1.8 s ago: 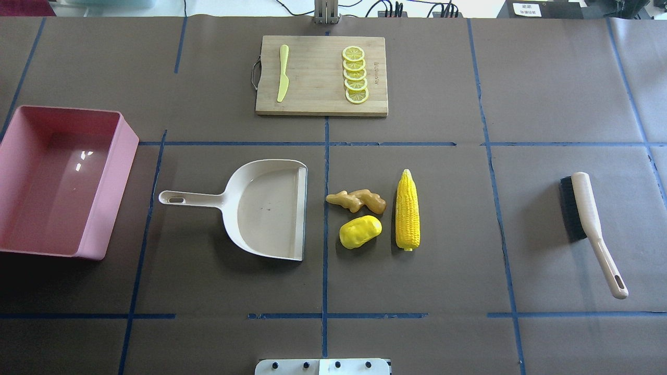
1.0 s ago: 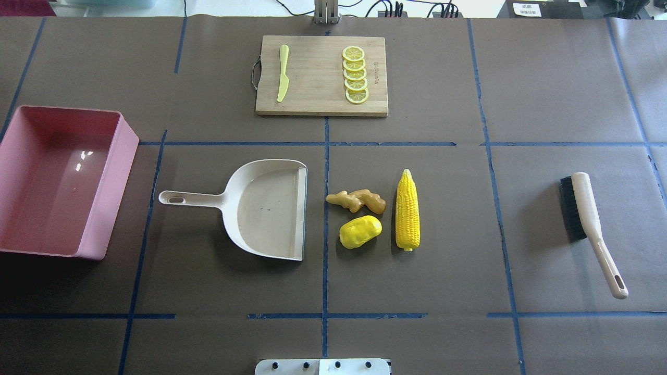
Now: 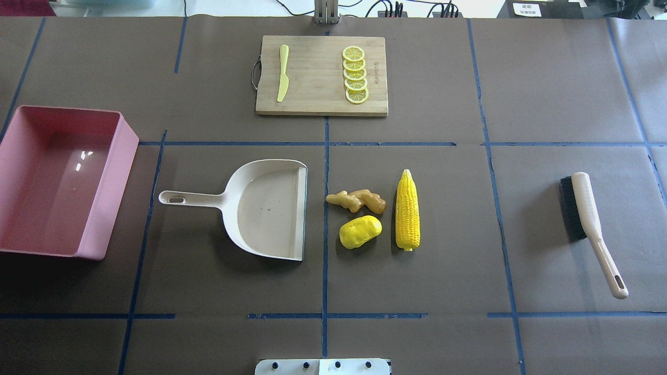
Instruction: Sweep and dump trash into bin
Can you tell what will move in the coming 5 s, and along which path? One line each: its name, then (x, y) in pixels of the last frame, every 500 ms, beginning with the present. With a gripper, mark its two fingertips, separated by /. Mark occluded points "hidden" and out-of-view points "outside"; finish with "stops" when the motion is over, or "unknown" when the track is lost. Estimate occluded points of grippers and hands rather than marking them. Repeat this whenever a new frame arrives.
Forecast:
robot's left gripper: outside outside outside/(16, 113) (45, 113)/(64, 140) (68, 124)/(83, 154) (74, 124)/(89, 154) (80, 128)/(94, 159) (80, 129)/(93, 160) (79, 130)/(92, 161) (78, 131)/(91, 162) (84, 130)/(93, 164)
robot's right gripper: outside outside outside outside (654, 179)/outside (609, 222)/(651, 227) (588, 252)/(630, 253) (580, 260)/(618, 260) (582, 262)/(606, 262) (586, 262)/(600, 262) (584, 258)/(595, 258)

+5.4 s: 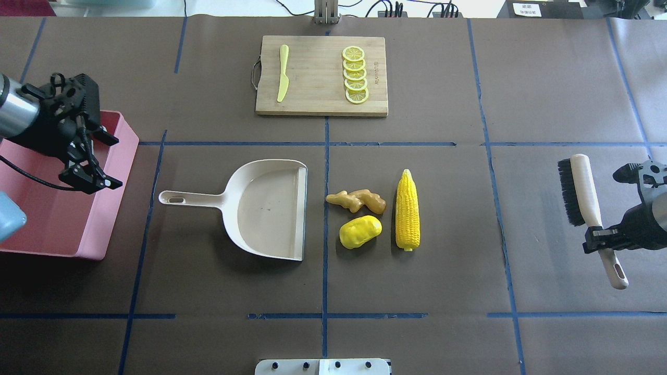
beige dustpan: (256, 208) (256, 208) (256, 208) (256, 208) (256, 208) (256, 208) (256, 208) (256, 199) (256, 191) (261, 198) (267, 215)
beige hand brush with black bristles: (588, 210) (577, 198) (562, 184) (553, 177) (551, 176) (549, 176) (548, 176) (533, 178) (517, 181) (497, 187) (471, 199)
robot's left gripper: (115, 145)/(118, 184) (179, 182)/(176, 223) (200, 191)/(194, 231) (201, 185)/(196, 224) (201, 186)/(196, 223) (199, 192)/(195, 229) (197, 198)/(195, 224) (196, 189)/(195, 202) (198, 185)/(197, 198) (202, 194)/(201, 208) (206, 210)/(204, 224)
robot's right gripper: (584, 250)/(595, 250) (573, 239)/(584, 239) (555, 225)/(567, 225) (544, 219)/(557, 219) (543, 218)/(555, 219) (542, 218)/(555, 219) (541, 218)/(554, 219) (536, 219)/(549, 219) (511, 224)/(523, 224) (490, 232)/(502, 232) (471, 241)/(483, 240)

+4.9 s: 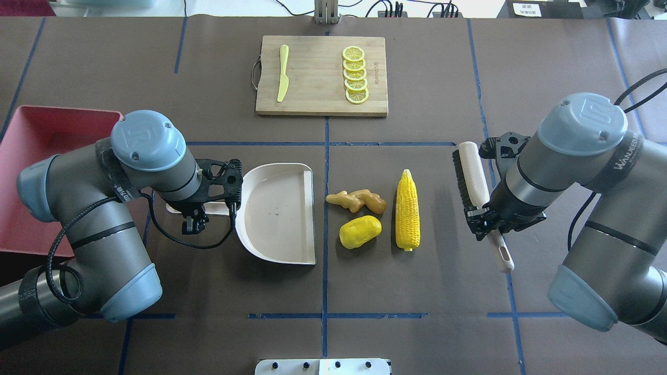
beige hand brush with black bristles: (478, 196) (451, 207) (431, 217) (413, 223) (393, 226) (366, 229) (336, 233) (313, 235) (306, 234) (309, 229) (315, 216)
yellow corn cob: (407, 211) (407, 211) (403, 211) (390, 211) (371, 211) hidden hidden hidden hidden (294, 225) (295, 225)
ginger root: (356, 201) (356, 201) (356, 201) (349, 199) (335, 196) (315, 200) (294, 206) (277, 211) stops
yellow lumpy potato: (361, 231) (361, 231) (361, 231) (354, 232) (341, 235) (317, 241) (291, 247) (269, 248) (258, 238) (258, 233) (260, 231)
robot's right gripper: (475, 238)/(487, 237) (449, 245)/(461, 244) (433, 254)/(444, 253) (404, 258)/(416, 257) (381, 263)/(392, 262) (354, 269)/(366, 268) (331, 270)/(342, 269) (307, 271)/(319, 270) (303, 270)/(315, 269) (306, 261)/(317, 260) (307, 252)/(319, 252)

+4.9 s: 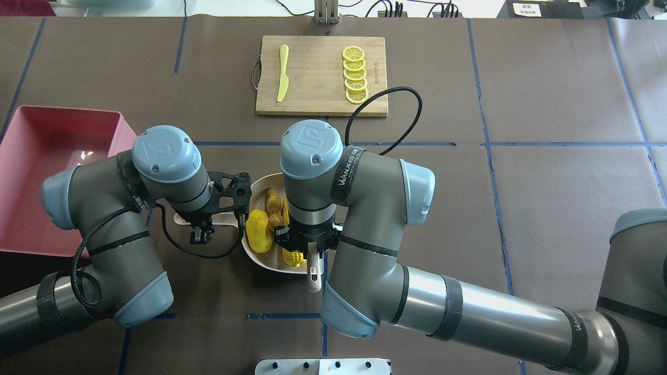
beige dustpan: (273, 222) (277, 223) (281, 223) (285, 221) (284, 203) (276, 176) (259, 167) (217, 168) (152, 160) (119, 152) (55, 125)
beige hand brush with black bristles: (312, 220) (326, 207) (344, 198) (367, 192) (408, 180) (439, 167) (449, 162) (463, 155) (484, 151) (497, 152) (556, 172)
yellow corn cob: (294, 225) (299, 226) (302, 227) (307, 225) (306, 207) (298, 181) (281, 172) (238, 174) (176, 165) (143, 157) (74, 129)
ginger root: (275, 214) (278, 213) (282, 212) (286, 211) (283, 194) (274, 169) (256, 159) (211, 159) (148, 149) (114, 140) (46, 112)
yellow lumpy potato: (260, 231) (262, 231) (266, 232) (270, 231) (268, 215) (260, 191) (241, 183) (195, 186) (129, 176) (95, 168) (25, 138)
robot's left gripper: (210, 218)/(209, 231) (214, 217)/(213, 230) (221, 219)/(219, 232) (226, 221)/(225, 234) (221, 206)/(220, 219) (208, 180)/(207, 194) (175, 178)/(174, 193) (116, 174)/(114, 190) (62, 165)/(57, 182) (13, 141)/(7, 158) outside
robot's right gripper: (306, 255)/(318, 254) (321, 243)/(333, 242) (340, 233)/(352, 233) (356, 231)/(369, 231) (397, 223)/(409, 224) (429, 208)/(442, 210) (441, 202)/(454, 203) (456, 197)/(468, 198) (476, 193)/(489, 194) (507, 199)/(520, 199) (558, 217)/(571, 215)

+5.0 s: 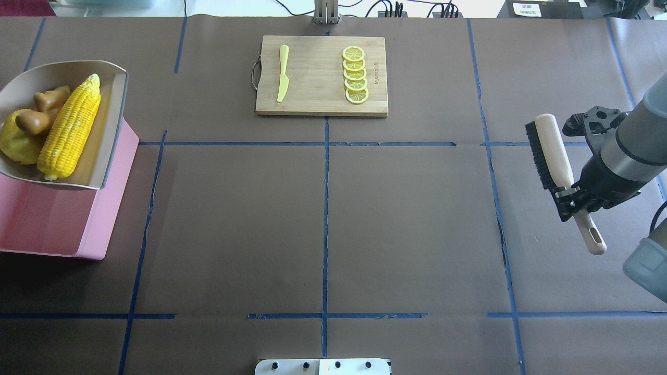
beige dustpan: (52, 124) (11, 131) (2, 136) (2, 135) (1, 127) (0, 109) hidden hidden hidden (1, 98) (3, 84)
beige hand brush with black bristles: (559, 173) (587, 182) (595, 181) (595, 181) (596, 182) (599, 184) (599, 184) (599, 184) (601, 188) (606, 194) (611, 199)
yellow corn cob: (71, 128) (28, 137) (7, 140) (2, 123) (29, 129) (87, 167) (92, 171) (98, 174) (102, 178) stops
ginger root: (43, 110) (9, 115) hidden hidden hidden hidden hidden hidden (85, 143) stops
yellow lumpy potato: (22, 136) hidden hidden hidden hidden hidden hidden hidden (62, 193) stops
robot's right gripper: (559, 218)/(572, 216) (592, 227)/(605, 225) (599, 227)/(612, 224) (599, 227)/(612, 224) (601, 228)/(614, 225) (603, 230)/(616, 228) (603, 230)/(616, 228) (602, 230)/(615, 228) (605, 233)/(618, 231) (612, 240)/(624, 238) (617, 244)/(629, 241)

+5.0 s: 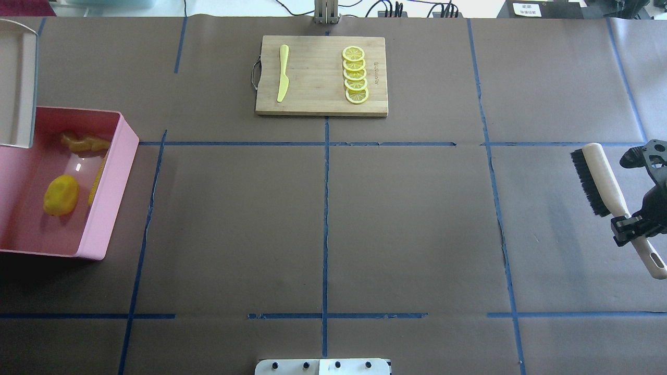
beige dustpan: (3, 83) (45, 92) (88, 101) (125, 111) (141, 123) (151, 135) (169, 156) (194, 174) (223, 191) (250, 203) (255, 207)
beige hand brush with black bristles: (611, 199) (612, 205) (613, 210) (610, 215) (592, 220) (591, 231) stops
robot's left gripper: outside outside (10, 104)/(10, 120) (45, 120)/(44, 136) (59, 128)/(58, 144) (72, 140)/(71, 155) (97, 161)/(95, 176) (133, 182)/(132, 196) (171, 198)/(170, 212) (193, 202)/(192, 216) (197, 201)/(196, 217)
robot's right gripper: (617, 244)/(629, 242) (617, 244)/(629, 243) (616, 251)/(628, 251) (607, 255)/(618, 255) (594, 254)/(609, 254) (584, 251)/(620, 250) (582, 236)/(623, 235) (590, 212)/(631, 212) (592, 203)/(634, 204) (589, 198)/(631, 199) (589, 198)/(631, 199)

